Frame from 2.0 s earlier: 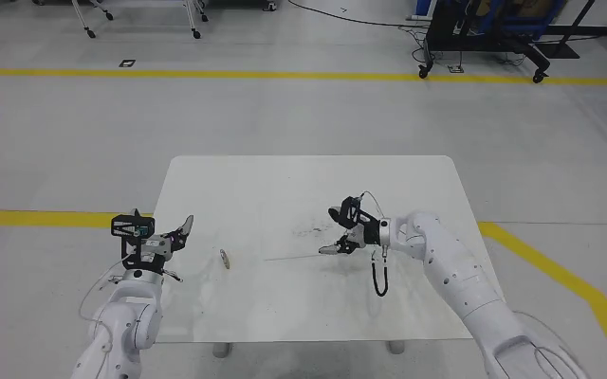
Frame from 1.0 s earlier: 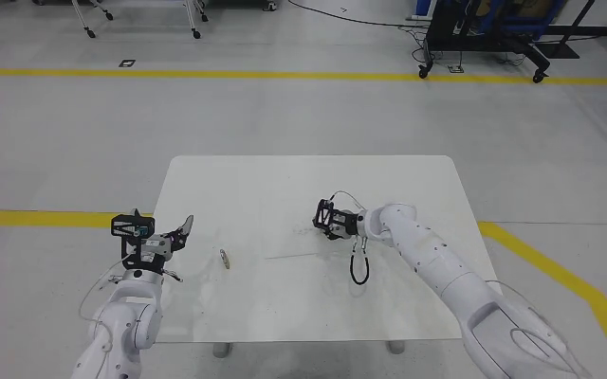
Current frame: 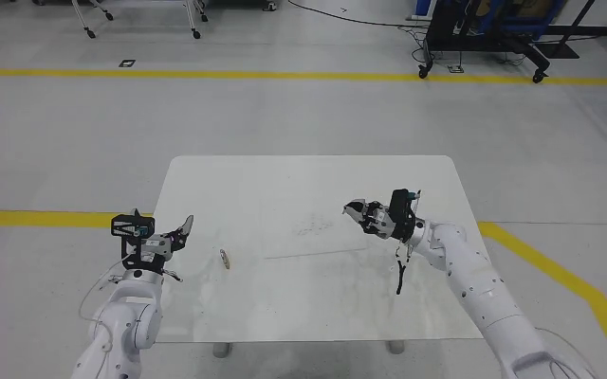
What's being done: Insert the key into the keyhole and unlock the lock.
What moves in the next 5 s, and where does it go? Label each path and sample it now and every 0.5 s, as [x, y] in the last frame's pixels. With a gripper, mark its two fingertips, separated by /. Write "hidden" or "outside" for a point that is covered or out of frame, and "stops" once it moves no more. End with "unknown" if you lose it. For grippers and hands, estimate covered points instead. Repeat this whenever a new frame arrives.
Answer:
small silver key: [344, 211] [342, 213] [347, 201] [329, 204] [308, 214] [297, 221] [296, 220] [296, 218] stops
robot's left gripper: [136, 211]/[197, 218] [143, 207]/[201, 213] [228, 206]/[252, 218] [272, 217]/[260, 226] [283, 222]/[281, 231] [293, 225]/[295, 230] [294, 224]/[296, 227] [293, 223]/[293, 223] [289, 219]/[292, 224] [289, 219]/[291, 223] [289, 219]/[289, 219]
robot's right gripper: [343, 208]/[344, 207] [343, 209]/[343, 209] [351, 194]/[351, 193] [337, 197]/[337, 197] [313, 205]/[313, 205] [294, 217]/[294, 216] [297, 213]/[297, 213] [298, 212]/[298, 211] [295, 213]/[295, 213] stops

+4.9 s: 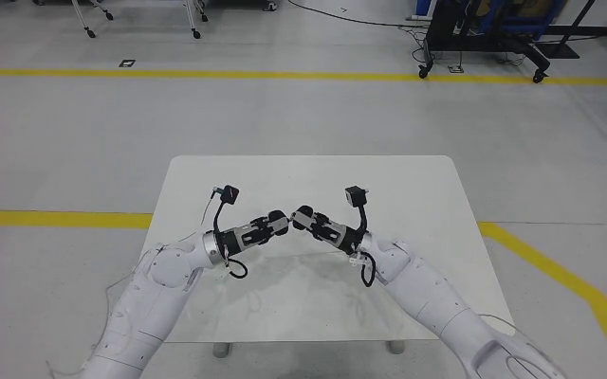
small silver key: [291, 218] [288, 216] [287, 215] [291, 233] [295, 251] [298, 258] [299, 259] [301, 254] [337, 232] [355, 221] [355, 221]
robot's left gripper: [289, 219]/[290, 220] [286, 217]/[286, 217] [284, 217]/[284, 217] [288, 227]/[289, 227] [295, 261]/[295, 262] [294, 257]/[295, 257] [296, 257]/[296, 257] [293, 249]/[297, 254] [281, 238]/[284, 250] [267, 231]/[272, 242] [182, 260]/[227, 278]
robot's right gripper: [293, 214]/[293, 213] [294, 218]/[293, 212] [301, 225]/[298, 212] [305, 232]/[306, 218] [308, 255]/[306, 244] [299, 260]/[298, 257] [298, 262]/[298, 262] [300, 260]/[300, 260] [349, 229]/[349, 229] [358, 225]/[358, 225] [358, 225]/[358, 225]

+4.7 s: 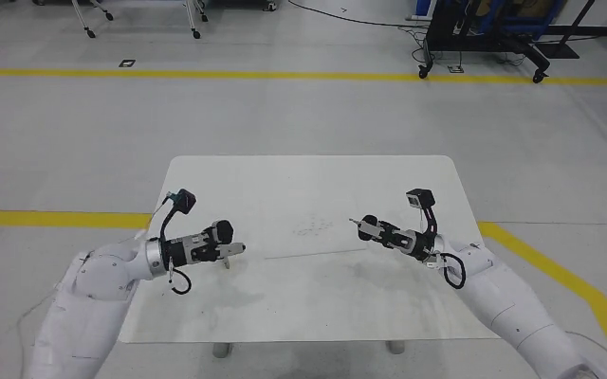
small silver key: [355, 221] [355, 221] [355, 221] [355, 221] [355, 221] [355, 221] [355, 221] [351, 220] [342, 217] [334, 213] [326, 207]
brass padlock: [225, 259] [225, 259] [225, 259] [225, 259] [224, 258] [223, 258] [223, 259] [232, 251] [255, 240] [277, 228] [289, 224]
robot's left gripper: [233, 229]/[243, 249] [183, 268]/[232, 282] [209, 255]/[242, 259] [216, 257]/[237, 259] [223, 256]/[224, 256] [219, 252]/[231, 254] [224, 257]/[225, 257] [227, 251]/[227, 251] [263, 224]/[264, 224] [277, 216]/[277, 215] [287, 225]/[287, 225]
robot's right gripper: [358, 225]/[358, 225] [358, 225]/[358, 225] [358, 225]/[358, 225] [358, 225]/[358, 225] [358, 225]/[358, 225] [358, 225]/[358, 225] [358, 225]/[358, 225] [358, 225]/[358, 225] [358, 225]/[358, 225] [343, 223]/[343, 223] [334, 216]/[334, 216]

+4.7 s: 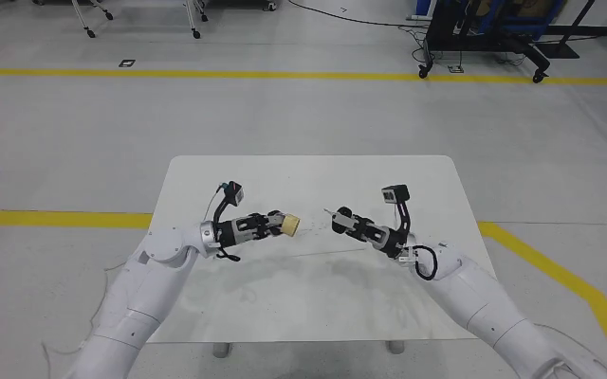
small silver key: [330, 212] [323, 204] [316, 201] [311, 201] [310, 203] [318, 209] [323, 214] [322, 215] stops
brass padlock: [286, 224] [291, 225] [292, 224] [291, 221] [293, 217] [300, 210] [305, 203] [306, 202] [308, 206] stops
robot's left gripper: [286, 218]/[286, 218] [288, 225]/[288, 225] [299, 222]/[299, 222] [299, 220]/[299, 219] [299, 213]/[299, 213] [309, 208]/[309, 208] [313, 200]/[313, 200] [310, 195]/[310, 194] [313, 202]/[313, 202] stops
robot's right gripper: [333, 216]/[333, 216] [332, 214]/[331, 214] [316, 202]/[316, 202] [305, 206]/[305, 206] [310, 205]/[310, 205] [315, 208]/[315, 208] [326, 218]/[326, 218] [325, 221]/[325, 221] stops

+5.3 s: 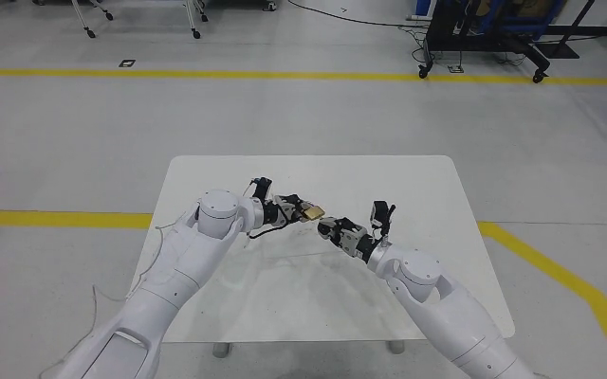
small silver key: [320, 219] [319, 217] [319, 210] [320, 205] [318, 206] [316, 209] [315, 209] [315, 209] [319, 209] [324, 208] [328, 209]
brass padlock: [311, 210] [311, 209] [310, 203] [311, 196] [309, 197] [309, 198] [308, 198] [309, 198] [311, 198] [315, 199] [318, 200]
robot's left gripper: [314, 206]/[314, 206] [315, 206]/[315, 206] [312, 198]/[312, 198] [313, 188]/[313, 188] [312, 190]/[312, 189] stops
robot's right gripper: [320, 219]/[320, 220] [318, 215]/[318, 217] [327, 197]/[321, 236] [336, 201]/[317, 234] [325, 208]/[318, 219] [321, 209]/[319, 212] [321, 206]/[314, 221] [316, 208]/[311, 219] [316, 210]/[316, 211] [327, 205]/[327, 205] [327, 207]/[326, 209]

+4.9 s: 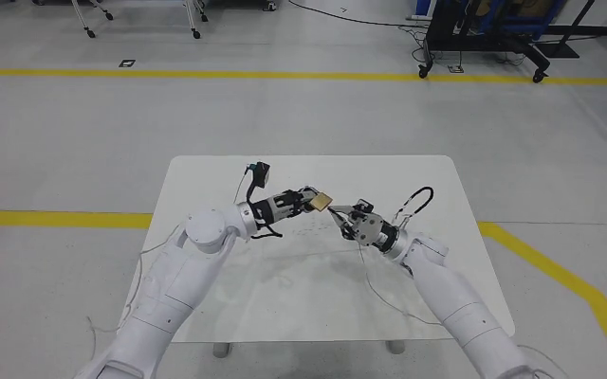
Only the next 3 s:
small silver key: [328, 208] [327, 213] [324, 223] [313, 232] [305, 233] [300, 235] [299, 236]
brass padlock: [318, 200] [317, 202] [315, 213] [307, 222] [300, 222] [295, 224] [294, 225]
robot's left gripper: [318, 193]/[318, 193] [314, 191]/[314, 190] [316, 206]/[316, 206] [303, 216]/[303, 216] [292, 222]/[310, 205] [284, 197]/[301, 166] [267, 181]/[284, 163]
robot's right gripper: [328, 207]/[328, 207] [343, 194]/[328, 219] [368, 184]/[337, 223] [368, 184]/[337, 223] [368, 184]/[337, 223] [369, 183]/[338, 221] [448, 142]/[392, 169]

